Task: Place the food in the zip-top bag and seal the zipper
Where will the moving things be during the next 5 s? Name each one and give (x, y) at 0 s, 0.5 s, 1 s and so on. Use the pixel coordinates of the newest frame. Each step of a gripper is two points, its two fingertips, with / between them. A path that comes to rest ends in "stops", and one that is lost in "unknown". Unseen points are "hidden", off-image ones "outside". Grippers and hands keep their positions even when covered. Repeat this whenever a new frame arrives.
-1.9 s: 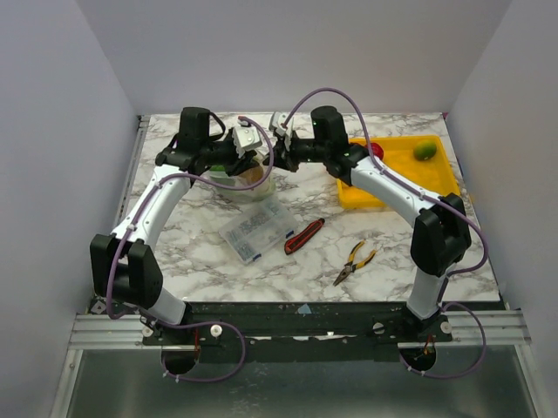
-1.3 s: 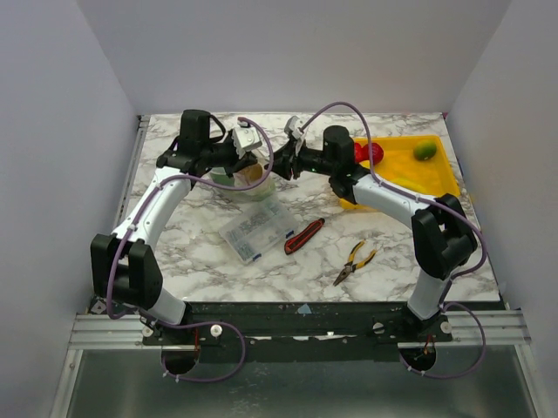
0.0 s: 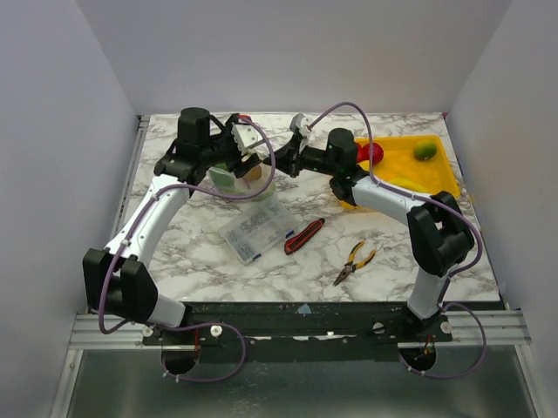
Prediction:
robot's left gripper: (251, 136)/(262, 160) (258, 133)/(263, 159) (258, 151)/(262, 175) (256, 146)/(261, 167) (254, 162)/(255, 162) stops

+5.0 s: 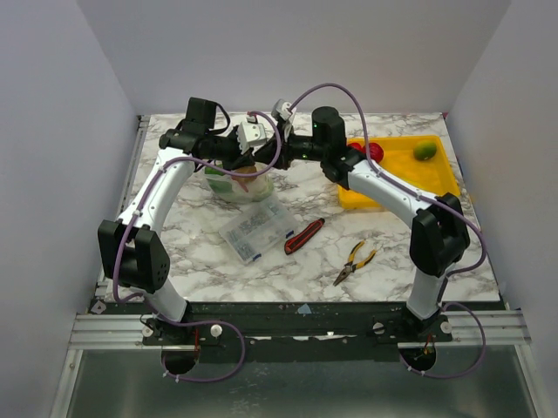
robot's right gripper: (252, 159)/(253, 157) (257, 158)/(260, 152) (266, 169)/(271, 158) (259, 161)/(259, 161) (260, 164)/(260, 164) (256, 165)/(261, 150) (257, 163)/(259, 157) (254, 159)/(254, 158) (245, 166)/(246, 165) (242, 177)/(245, 164) (261, 173)/(264, 167)

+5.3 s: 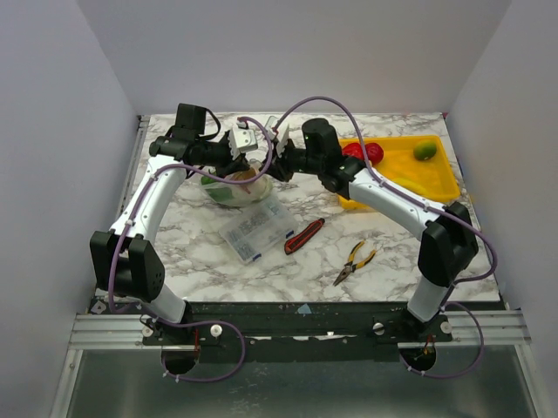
clear zip-top bag of toy food: (236, 185) (236, 185) (236, 185) (237, 184) (237, 183) (246, 177) (260, 169) (271, 164) (273, 150) (275, 139) (278, 139)
robot's left gripper: (251, 167)/(251, 167) (251, 167)/(251, 167) (251, 166)/(251, 167) (253, 153)/(258, 168) (255, 159)/(256, 162) (248, 155)/(249, 158) (241, 157)/(243, 159) (232, 159)/(235, 163) (209, 132)/(240, 146) (211, 141)/(241, 152) (200, 135)/(233, 150)
robot's right gripper: (259, 170)/(261, 165) (253, 177)/(258, 166) (256, 166)/(256, 166) (255, 165)/(255, 165) (257, 162)/(257, 162) (259, 151)/(259, 151) (293, 138)/(293, 138) (310, 132)/(310, 132) (309, 117)/(309, 117) (308, 126)/(311, 127) (316, 126)/(342, 126)

